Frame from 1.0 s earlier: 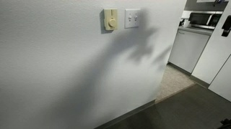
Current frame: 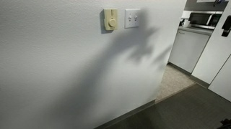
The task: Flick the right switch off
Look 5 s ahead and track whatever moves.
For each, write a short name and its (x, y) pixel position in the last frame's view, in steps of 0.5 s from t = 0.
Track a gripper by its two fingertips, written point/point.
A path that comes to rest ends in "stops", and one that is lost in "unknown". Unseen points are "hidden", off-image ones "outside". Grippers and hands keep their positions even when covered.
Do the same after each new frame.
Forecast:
black two-finger gripper: (224, 36)/(226, 26) (223, 36)/(224, 26) (217, 31)/(219, 22) (197, 28)/(197, 17) (178, 26)/(176, 15) (166, 25)/(163, 14) (165, 27)/(159, 16) (163, 28)/(154, 17) (160, 29)/(150, 18) (154, 30)/(146, 18) (149, 30)/(142, 17)

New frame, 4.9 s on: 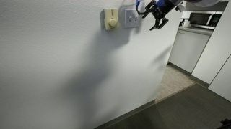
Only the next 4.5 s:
black two-finger gripper: (151, 30)/(143, 18) (145, 29)/(138, 17) (143, 27)/(136, 14) (142, 25)/(136, 12) (142, 26)/(136, 14) (142, 29)/(136, 18) (142, 31)/(136, 19) (143, 31)/(137, 19) (145, 30)/(138, 19) (146, 29)/(139, 19)

